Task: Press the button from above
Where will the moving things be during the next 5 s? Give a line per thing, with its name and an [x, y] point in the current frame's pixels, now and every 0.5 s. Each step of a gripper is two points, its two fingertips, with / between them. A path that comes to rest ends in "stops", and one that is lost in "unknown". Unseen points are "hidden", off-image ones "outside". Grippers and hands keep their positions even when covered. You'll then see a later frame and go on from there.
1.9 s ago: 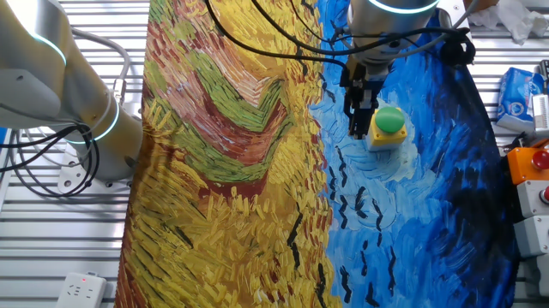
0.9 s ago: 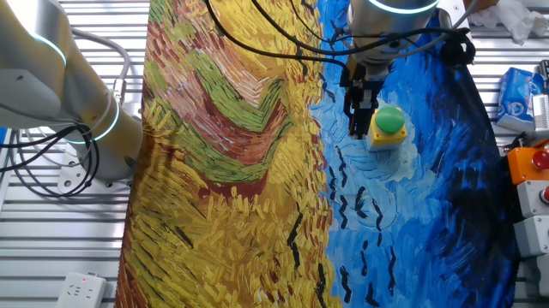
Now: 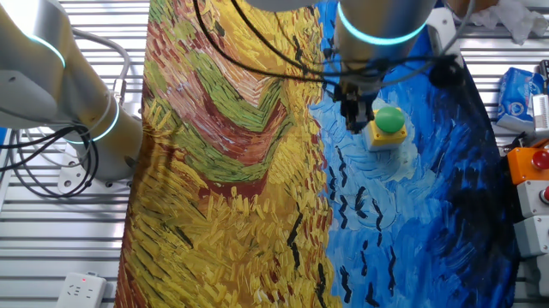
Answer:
gripper: [347, 101]/[352, 126] [349, 111]/[351, 116] [351, 112]/[351, 112] [381, 102]/[381, 102] [393, 102]/[393, 102] [393, 105]/[393, 105] [407, 108]/[407, 108] [394, 113]/[394, 113] [375, 123]/[375, 123] [396, 113]/[396, 113] [394, 117]/[394, 117]

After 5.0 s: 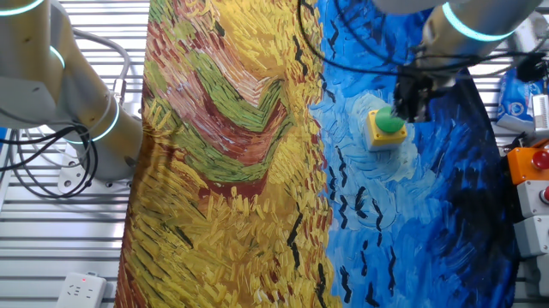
gripper: [394, 117]/[394, 117] [392, 121]/[392, 121] [396, 116]/[396, 116] [396, 117]/[396, 117] [391, 121]/[391, 121] [408, 100]/[408, 100] stops

